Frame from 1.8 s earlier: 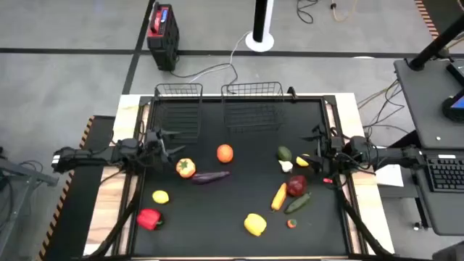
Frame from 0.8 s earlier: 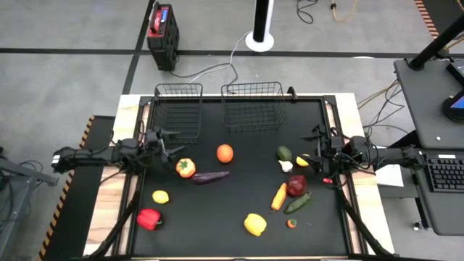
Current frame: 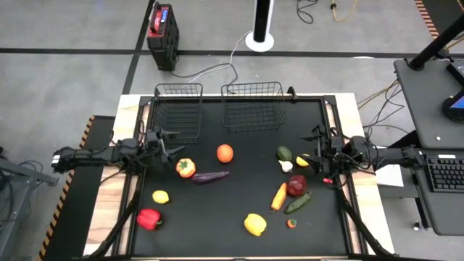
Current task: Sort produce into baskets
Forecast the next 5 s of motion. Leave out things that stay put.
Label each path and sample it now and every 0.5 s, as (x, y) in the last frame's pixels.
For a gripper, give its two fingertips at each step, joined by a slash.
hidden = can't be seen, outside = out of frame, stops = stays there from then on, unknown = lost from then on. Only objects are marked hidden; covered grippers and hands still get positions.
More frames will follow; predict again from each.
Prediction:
left gripper: (186, 146)/(181, 133) (186, 146)/(181, 133) (186, 146)/(181, 133) (183, 144)/(179, 133) (181, 141)/(178, 133) (183, 145)/(181, 134) (185, 149)/(185, 135) (186, 159)/(188, 144) (185, 167)/(189, 152) (182, 168)/(187, 152) (177, 166)/(183, 151)

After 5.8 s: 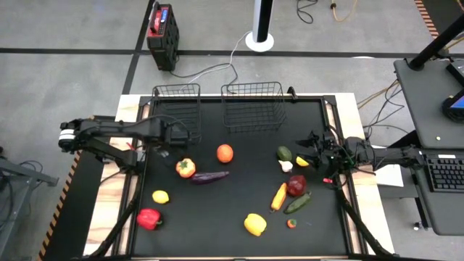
purple eggplant: (210, 177) hidden hidden hidden hidden hidden hidden hidden hidden hidden (176, 110)
left gripper: (169, 162)/(176, 149) (179, 171)/(186, 152) (189, 180)/(196, 156) (199, 189)/(205, 159) (203, 188)/(206, 159) (205, 183)/(207, 169) (200, 171)/(201, 161) (187, 137)/(187, 128) (181, 117)/(177, 110) (182, 114)/(173, 109) (182, 112)/(171, 109)

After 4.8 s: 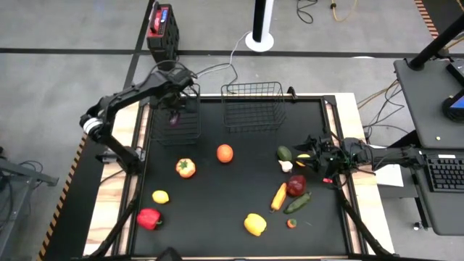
left gripper: (182, 112)/(171, 109) (183, 113)/(172, 110) (184, 114)/(173, 111) (185, 114)/(172, 110) (186, 114)/(169, 108) (189, 124)/(172, 115) (191, 136)/(177, 123) (194, 149)/(181, 131) (195, 157)/(174, 136) (195, 165)/(167, 140) (196, 166)/(165, 142)

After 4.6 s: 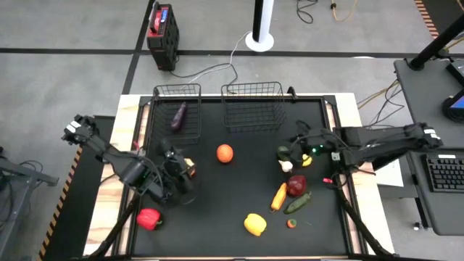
green avocado: (284, 154) (284, 154) hidden (284, 154) (285, 155) (285, 155) (285, 154) hidden hidden (262, 109) (262, 109)
left gripper: (195, 167)/(166, 141) (196, 165)/(165, 142) (199, 188)/(170, 159) (199, 188)/(165, 159) (199, 186)/(164, 159) (198, 185)/(163, 158) (198, 184)/(163, 157) (198, 183)/(162, 156) (197, 176)/(157, 152) stops
right gripper: (287, 141)/(291, 161) (285, 144)/(289, 165) (283, 148)/(289, 173) (282, 146)/(285, 170) (282, 147)/(284, 166) (282, 149)/(284, 163) (283, 148)/(284, 162) (269, 132)/(270, 145) (261, 113)/(251, 123) (266, 110)/(254, 120) (268, 109)/(256, 118)

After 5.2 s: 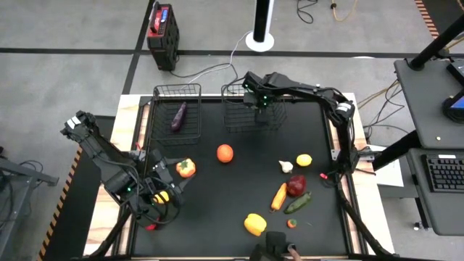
green avocado: (262, 109) (262, 108) (262, 109) (261, 110) (260, 111) (259, 112) (257, 114) stops
left gripper: (196, 174)/(155, 149) (196, 174)/(155, 149) (196, 174)/(155, 149) (196, 173)/(155, 149) (195, 173)/(155, 149) (195, 173)/(154, 149) (195, 172)/(154, 148) (195, 172)/(154, 148) (195, 172)/(154, 148) (195, 174)/(158, 146) (196, 176)/(164, 147)
right gripper: (268, 109)/(256, 117) (269, 108)/(252, 113) (270, 108)/(244, 111) (270, 108)/(242, 110) (269, 109)/(240, 110) (269, 110)/(239, 109) (268, 111)/(238, 109) (266, 112)/(237, 111) (267, 112)/(237, 111) (269, 107)/(242, 108) (268, 110)/(252, 122)

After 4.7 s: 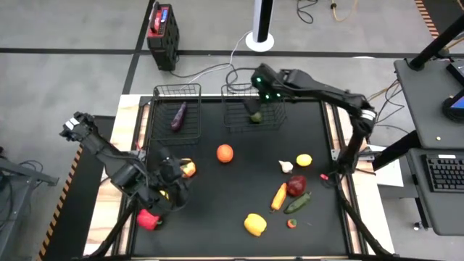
left gripper: (196, 175)/(161, 145) (197, 177)/(167, 149) (197, 179)/(170, 152) (198, 175)/(170, 149) (193, 171)/(165, 149) (192, 171)/(164, 149) (193, 172)/(165, 150) stops
right gripper: (270, 104)/(245, 106) (267, 113)/(256, 132) (265, 125)/(264, 153) (265, 128)/(265, 156) (265, 128)/(265, 156) (265, 128)/(265, 156) (265, 128)/(265, 156) (265, 129)/(265, 157) stops

